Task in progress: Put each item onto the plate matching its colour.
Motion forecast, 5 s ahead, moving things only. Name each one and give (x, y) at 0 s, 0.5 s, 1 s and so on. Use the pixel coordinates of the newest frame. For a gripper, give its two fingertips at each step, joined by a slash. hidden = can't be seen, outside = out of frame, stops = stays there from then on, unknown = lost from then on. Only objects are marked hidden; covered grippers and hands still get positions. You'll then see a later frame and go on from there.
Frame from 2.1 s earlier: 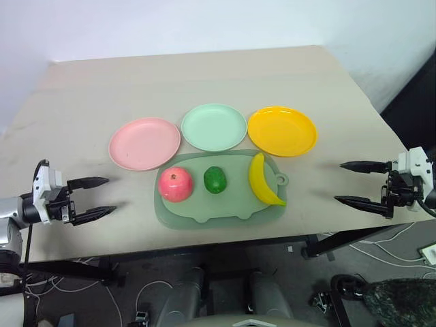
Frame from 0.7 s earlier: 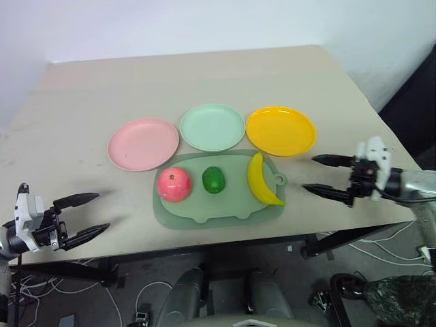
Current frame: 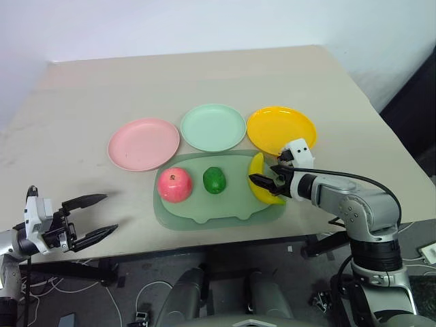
yellow banana: (261, 182) (261, 180) (271, 144) (282, 132) (279, 134) (279, 134) (279, 134) (278, 133) (276, 133) stops
green lime: (215, 180) (213, 180) (213, 180) (213, 180) (213, 180) (213, 180) (212, 180) (213, 173) (216, 155) (219, 137) (222, 129)
left gripper: (108, 196)/(119, 225) (108, 198)/(120, 227) (111, 194)/(123, 223) (114, 193)/(126, 221) (115, 193)/(127, 221) (116, 191)/(127, 220) (116, 192)/(127, 221) (116, 192)/(128, 221) (117, 192)/(129, 221) (118, 193)/(130, 221) (121, 192)/(133, 220)
right gripper: (270, 168)/(249, 176) (266, 172)/(247, 180) (279, 139)/(261, 148) (287, 127)/(270, 133) (270, 123)/(249, 133) (226, 148)/(208, 164) (220, 167)/(200, 181) (220, 164)/(199, 176) (222, 146)/(202, 156) (225, 128)/(205, 136) (232, 116)/(212, 125)

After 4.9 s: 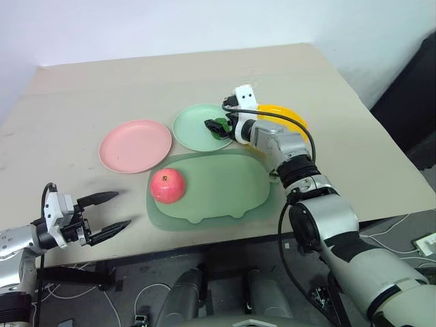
green lime: (221, 129) (225, 129) (228, 129) (232, 129) stops
pinkish-red pomegranate: (168, 185) (168, 185) (168, 185) (174, 185) (174, 185) (176, 185) (168, 166) (150, 136) (138, 131) (142, 136) (140, 138)
left gripper: (120, 193)/(131, 221) (125, 187)/(137, 215) (143, 174)/(154, 203) (163, 155)/(172, 185) (175, 163)/(179, 191) (184, 166)/(185, 195) (173, 147)/(177, 174) (150, 117)/(161, 140) (133, 115)/(151, 133) (138, 119)/(155, 138) (136, 122)/(154, 139)
right gripper: (225, 115)/(204, 122) (258, 122)/(243, 140) (272, 136)/(258, 157) (272, 155)/(266, 186) (271, 160)/(265, 192) (272, 158)/(264, 189) (272, 156)/(264, 185) (271, 155)/(262, 184) (269, 154)/(260, 183) (269, 153)/(260, 180) (268, 151)/(258, 179)

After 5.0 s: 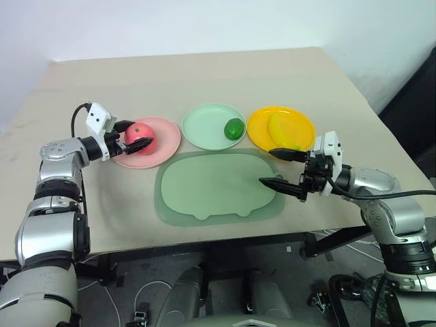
pinkish-red pomegranate: (140, 138) (141, 140) (144, 143) (144, 143) (143, 142) (141, 141) (138, 132) (133, 125) (129, 119) (137, 125) (144, 131)
left gripper: (136, 122)/(154, 139) (136, 124)/(155, 140) (138, 128)/(156, 141) (138, 128)/(156, 141) (136, 127)/(155, 141) (135, 126)/(154, 140) (131, 117)/(150, 129) (125, 112)/(146, 121) (119, 106)/(141, 113) (126, 110)/(145, 117) (130, 114)/(146, 121)

